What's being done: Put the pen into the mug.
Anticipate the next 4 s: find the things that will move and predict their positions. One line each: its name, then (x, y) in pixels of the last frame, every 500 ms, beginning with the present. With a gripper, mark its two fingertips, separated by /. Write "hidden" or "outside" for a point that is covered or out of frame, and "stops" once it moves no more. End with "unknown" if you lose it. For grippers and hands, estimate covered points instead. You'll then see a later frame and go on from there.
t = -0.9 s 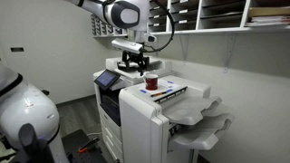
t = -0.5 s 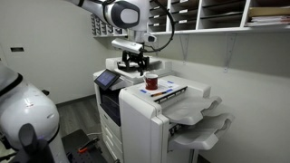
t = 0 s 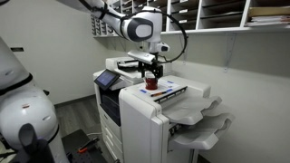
orange and black pen: (159, 94) (159, 94) (159, 94) (159, 92) (161, 85) (162, 73) (157, 71) (153, 72) (151, 77)
gripper: (156, 83)/(144, 78) (166, 90)/(156, 84) (166, 94)/(160, 89) (165, 94)/(163, 93) (167, 84)/(165, 84) (167, 70)/(166, 69) (160, 67)/(159, 66) (158, 67)/(157, 67) (154, 69)/(148, 68)

